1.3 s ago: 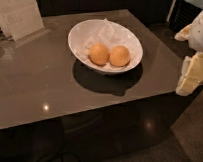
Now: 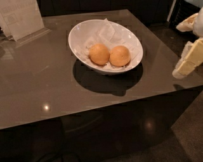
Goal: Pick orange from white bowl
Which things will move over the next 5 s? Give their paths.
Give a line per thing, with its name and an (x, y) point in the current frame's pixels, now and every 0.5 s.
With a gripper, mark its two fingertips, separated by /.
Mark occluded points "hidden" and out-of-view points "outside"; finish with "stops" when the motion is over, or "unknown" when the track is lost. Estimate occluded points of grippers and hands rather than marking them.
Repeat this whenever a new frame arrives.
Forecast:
robot gripper: (177, 28)/(176, 76) (163, 27)/(165, 68) (157, 26)/(160, 66) (150, 25)/(153, 63) (139, 28)/(143, 63) (133, 30)/(138, 64) (129, 31)/(134, 63) (128, 36)/(131, 61) (125, 42)/(127, 56) (121, 40)/(124, 56) (118, 42)/(121, 59)

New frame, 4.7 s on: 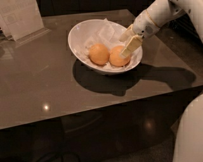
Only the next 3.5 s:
orange: (120, 56) (120, 56) (120, 56) (120, 55) (121, 54) (128, 47) (138, 41) (144, 39)
robot gripper: (120, 40)/(122, 57) (118, 43)/(120, 59) (117, 47)/(118, 64) (118, 48)/(118, 64) (120, 47)/(119, 62) (127, 40)/(125, 55) (137, 34)/(135, 51) (143, 31)/(141, 50)

